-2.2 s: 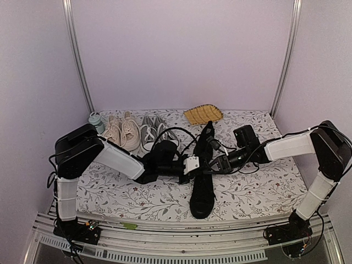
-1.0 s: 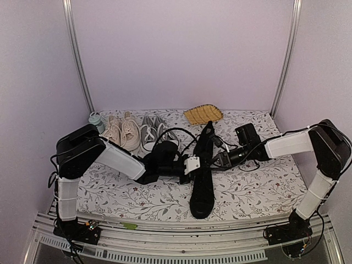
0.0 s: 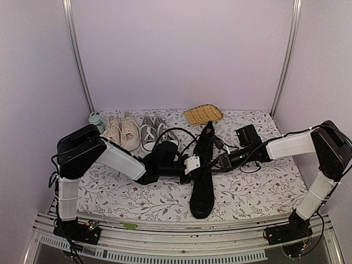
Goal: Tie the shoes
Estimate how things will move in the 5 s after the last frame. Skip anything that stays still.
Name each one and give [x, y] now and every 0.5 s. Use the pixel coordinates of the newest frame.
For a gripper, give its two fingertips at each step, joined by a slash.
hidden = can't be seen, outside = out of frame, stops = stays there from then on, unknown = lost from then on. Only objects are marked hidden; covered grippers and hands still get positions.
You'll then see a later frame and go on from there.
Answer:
robot's left gripper: [206, 170]/[206, 172] [205, 171]/[205, 173] [204, 172]/[205, 173] [205, 170]/[205, 171] [204, 171]/[204, 171] [204, 168]/[204, 178] [201, 171]/[201, 179] [200, 167]/[201, 174] stops
robot's right gripper: [207, 170]/[208, 170] [205, 171]/[206, 171] [204, 172]/[205, 172] [205, 172]/[205, 172] [211, 175]/[211, 175] [210, 172]/[210, 171] [205, 167]/[205, 167] [203, 169]/[204, 169] [202, 171]/[202, 171] [200, 172]/[201, 172] [200, 173]/[200, 173]

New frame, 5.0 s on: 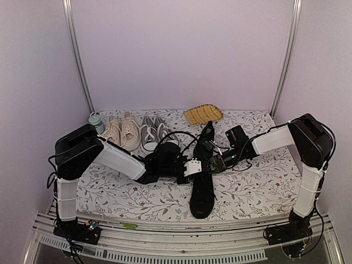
robot's left gripper: [200, 167]/[201, 173] [201, 166]/[201, 173] [199, 163]/[201, 174] [196, 160]/[197, 178] [194, 165]/[194, 185] [193, 175]/[193, 180] [194, 177]/[195, 182] [194, 175]/[194, 179] [200, 170]/[200, 174] [202, 168]/[202, 171] [201, 169]/[201, 169]
robot's right gripper: [200, 173]/[200, 173] [200, 171]/[200, 171] [204, 170]/[204, 170] stops

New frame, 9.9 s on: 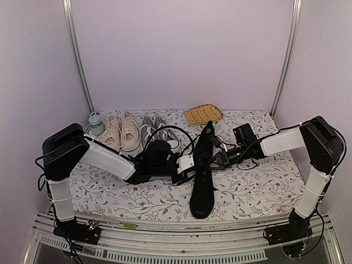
robot's left gripper: [197, 169]/[197, 169] [197, 168]/[197, 168] [197, 167]/[197, 167] [196, 164]/[196, 165] [183, 167]/[185, 180] [186, 174]/[186, 184] [189, 166]/[189, 175] [198, 159]/[199, 169] [199, 170]/[199, 170] [200, 167]/[200, 167] [205, 173]/[205, 173]
robot's right gripper: [205, 168]/[205, 168] [205, 167]/[206, 167] [205, 164]/[207, 164] [209, 162]/[211, 161] [210, 185]/[214, 182] [210, 188]/[211, 188] [216, 169]/[216, 169] [223, 157]/[223, 157] [223, 157]/[223, 157] [216, 150]/[216, 150] [195, 149]/[195, 149]

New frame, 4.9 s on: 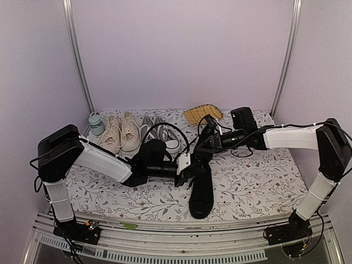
robot's left gripper: [204, 172]/[204, 172] [203, 174]/[203, 174] [201, 165]/[201, 165] [188, 159]/[188, 159] [178, 163]/[178, 163] [177, 167]/[177, 167] [178, 167]/[178, 167] [178, 166]/[178, 166] [174, 169]/[174, 169] [180, 172]/[180, 172] [193, 162]/[193, 162]
robot's right gripper: [197, 149]/[197, 149] [189, 147]/[189, 147] [218, 171]/[218, 171] [252, 176]/[252, 176] [268, 177]/[268, 177] [251, 173]/[252, 174] [200, 182]/[208, 180] [206, 181]/[206, 181] [218, 180]/[218, 180] [215, 182]/[220, 181] [204, 168]/[209, 162]

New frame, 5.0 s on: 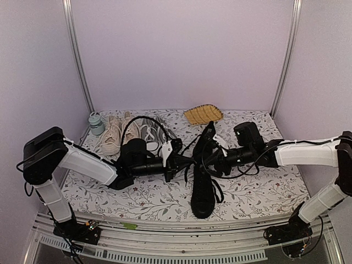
robot's left gripper: [193, 162]/[193, 162] [193, 162]/[193, 162] [195, 169]/[195, 169] [194, 179]/[197, 191] [191, 155]/[191, 164] [197, 159]/[196, 167] [198, 160]/[197, 168] [200, 161]/[199, 168] [200, 163]/[199, 170] [200, 165]/[200, 165] [198, 168]/[198, 168]
robot's right gripper: [201, 169]/[205, 163] [196, 170]/[198, 165] [198, 162]/[198, 162] [201, 166]/[201, 166] [201, 165]/[201, 165] [201, 165]/[201, 165] [200, 166]/[200, 166] [200, 165]/[200, 165] [199, 165]/[199, 165] [200, 168]/[202, 163] [215, 169]/[223, 167]

